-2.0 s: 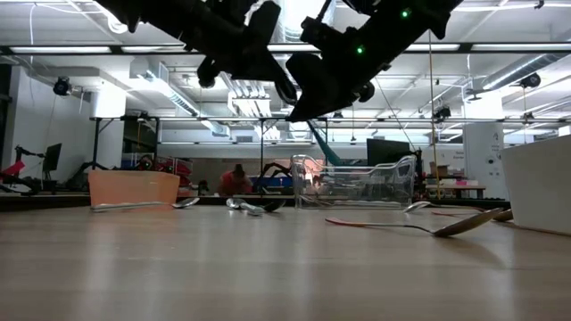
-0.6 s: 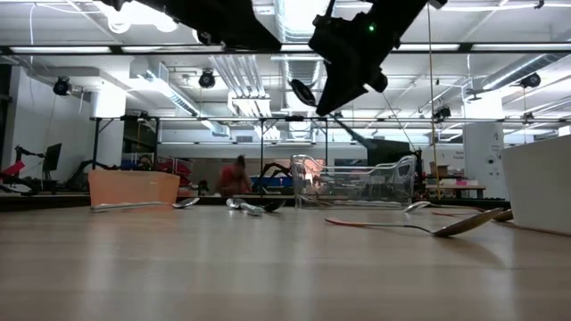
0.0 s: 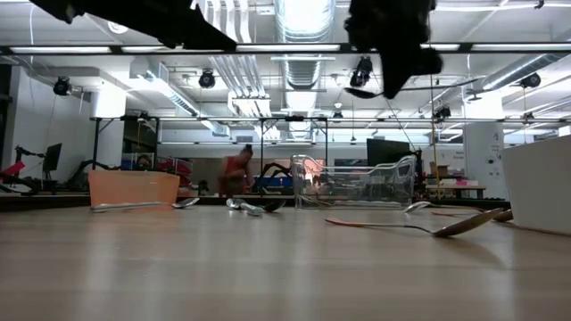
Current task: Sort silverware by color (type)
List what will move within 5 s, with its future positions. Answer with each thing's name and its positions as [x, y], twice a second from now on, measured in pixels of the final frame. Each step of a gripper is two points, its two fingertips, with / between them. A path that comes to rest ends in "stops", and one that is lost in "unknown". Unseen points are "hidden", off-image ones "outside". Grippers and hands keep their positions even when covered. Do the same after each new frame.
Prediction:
teal-handled spoon: [406, 89] [477, 84] [546, 76] hidden hidden hidden hidden hidden hidden hidden hidden
robot's right gripper: [391, 97]/[391, 97] [484, 82]/[485, 82] outside outside outside outside outside outside outside outside outside

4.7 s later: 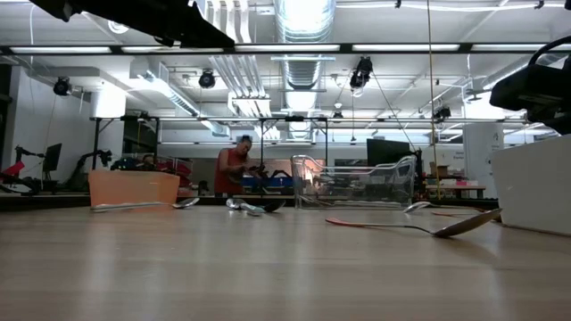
robot's left gripper: [229, 44]/[232, 44] [229, 45]/[232, 45] [229, 45]/[232, 45] [229, 46]/[232, 45] [229, 46]/[232, 45] [229, 46]/[232, 45] [229, 45]/[232, 45] [234, 38]/[235, 37] [243, 34]/[243, 28] [290, 37]/[290, 28] [325, 53]/[326, 46]
robot's right gripper: outside outside outside outside outside outside outside [468, 16]/[473, 24] [425, 18]/[426, 25] [383, 17]/[381, 21] outside

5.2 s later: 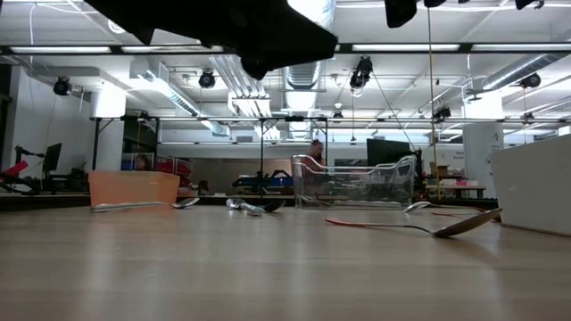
red-handled spoon: [418, 226] [418, 226] [418, 226] [418, 226] [418, 226] [418, 226] [418, 226] [418, 226] [411, 218] [405, 211] [391, 194]
robot's left gripper: [330, 52]/[333, 43] [372, 46]/[377, 38] [398, 78]/[405, 72] [362, 116]/[363, 117] [392, 132]/[395, 134] [404, 176]/[408, 181] [400, 198]/[403, 205] [389, 215]/[389, 221] [399, 229]/[400, 233] [400, 233]/[400, 233] [385, 199]/[385, 199]

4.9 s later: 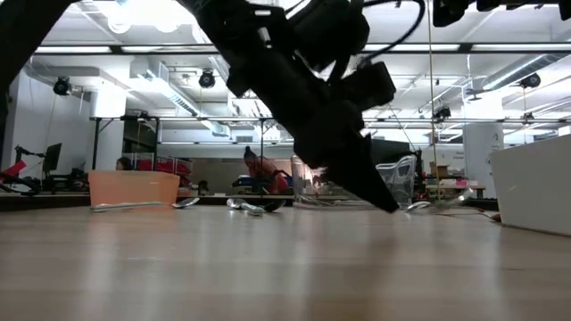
red-handled spoon: [400, 205] [355, 151] [275, 124] [211, 142] [163, 158] [143, 167] [137, 169] hidden hidden hidden hidden
robot's left gripper: [390, 204]/[390, 204] [349, 156]/[349, 156] [279, 124]/[279, 124] [206, 140]/[206, 140] [165, 158]/[165, 158] [150, 172]/[150, 172] [143, 174]/[143, 174] [142, 179]/[142, 179] [144, 193]/[144, 193] [147, 195]/[148, 195] [149, 194]/[151, 194]
robot's right gripper: outside outside outside [408, 4]/[405, 6] [403, 9]/[401, 11] stops

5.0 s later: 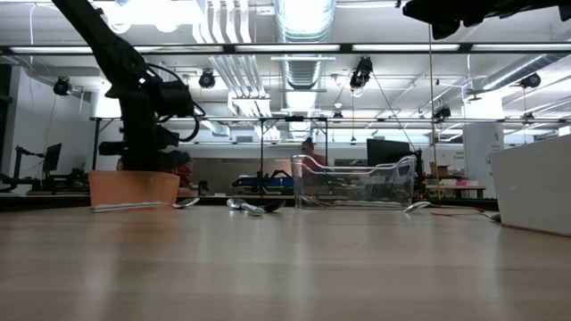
orange bin: [134, 190] [144, 191] stops
robot's left gripper: [149, 194]/[151, 194] [180, 167]/[181, 167] [191, 127]/[193, 127] [216, 101]/[217, 101] [215, 101]/[216, 101] [206, 96]/[207, 96] [188, 74]/[189, 73] stops
robot's right gripper: [403, 10]/[401, 12] [398, 19]/[397, 20] [380, 32]/[379, 34] [341, 95]/[342, 96] [333, 117]/[335, 118] [290, 129]/[293, 129] [258, 162]/[261, 162] [240, 192]/[253, 192] [237, 202]/[255, 201] [240, 217]/[255, 215] [245, 218]/[248, 218]

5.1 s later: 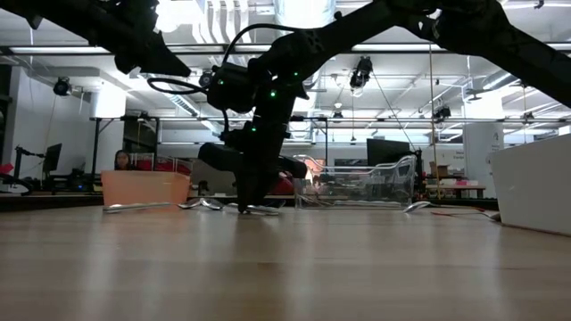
silver spoon: [238, 207] [255, 178] [271, 149] [287, 119] [314, 128] [332, 138] [345, 153] [351, 167] [354, 178] [355, 186] [355, 189]
robot's right gripper: [245, 219]/[247, 218] [245, 203]/[248, 203] [268, 158]/[269, 158] [300, 122]/[300, 122] [331, 130]/[331, 130] [341, 136]/[341, 136] [357, 154]/[357, 154] [358, 168]/[357, 169] [362, 180]/[361, 180] [361, 188]/[360, 188] [361, 188]/[360, 188]

